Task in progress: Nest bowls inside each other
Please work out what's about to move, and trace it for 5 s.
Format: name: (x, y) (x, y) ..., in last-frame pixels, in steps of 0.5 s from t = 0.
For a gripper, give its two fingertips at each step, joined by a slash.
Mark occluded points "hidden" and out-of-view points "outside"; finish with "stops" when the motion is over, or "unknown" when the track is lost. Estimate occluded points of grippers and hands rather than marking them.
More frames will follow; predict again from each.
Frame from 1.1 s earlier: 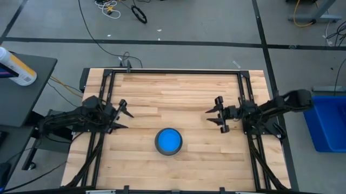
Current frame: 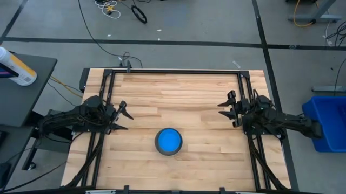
robot's left gripper: (133, 119)/(128, 129) (132, 123)/(126, 132) (132, 122)/(126, 131) (134, 117)/(129, 127) (135, 101)/(134, 110) (137, 112)/(134, 122) (137, 115)/(135, 125) stops
robot's right gripper: (218, 111)/(217, 105) (218, 115)/(217, 109) (220, 124)/(219, 118) (220, 124)/(220, 118) (220, 126)/(219, 120) (220, 127)/(219, 120) (220, 127)/(218, 121) stops

